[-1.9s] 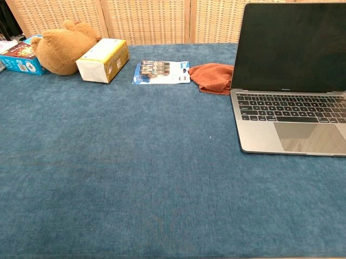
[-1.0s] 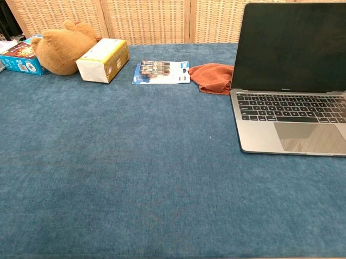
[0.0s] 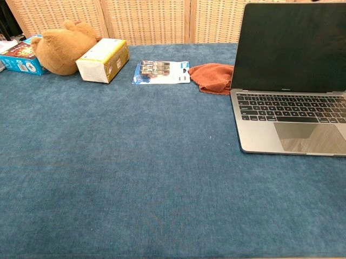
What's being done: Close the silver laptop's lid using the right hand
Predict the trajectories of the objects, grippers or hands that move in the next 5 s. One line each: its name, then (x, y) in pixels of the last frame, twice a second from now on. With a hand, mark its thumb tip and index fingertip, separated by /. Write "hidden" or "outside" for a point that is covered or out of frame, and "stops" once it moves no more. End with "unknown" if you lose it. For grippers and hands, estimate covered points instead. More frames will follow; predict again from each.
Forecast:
silver laptop: (295, 80) (295, 80) (295, 80) (295, 80) (295, 80) (295, 80) (295, 80) (295, 81) (295, 82) (296, 85) (296, 91)
right robot hand: (341, 0)/(313, 1) (343, 35)/(299, 42) (343, 13)/(304, 26) outside (341, 0)/(302, 1) (341, 2)/(301, 6) (343, 7)/(300, 10) (344, 11)/(301, 14) (345, 17)/(303, 19) (345, 23)/(305, 25) (345, 34)/(310, 37)

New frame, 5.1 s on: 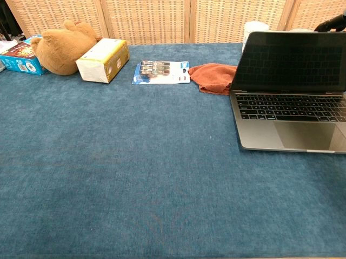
silver laptop: (296, 92) (296, 98) (296, 96) (296, 98) (296, 112) (295, 121) stops
right robot hand: (345, 36)/(310, 39) (345, 44)/(312, 47) (345, 31)/(309, 36) (344, 34)/(312, 45) (345, 73)/(323, 75) (345, 103)/(323, 104) (345, 122)/(322, 124) (345, 136)/(320, 142) (345, 133)/(320, 139) (342, 83)/(318, 89) (345, 35)/(331, 37)

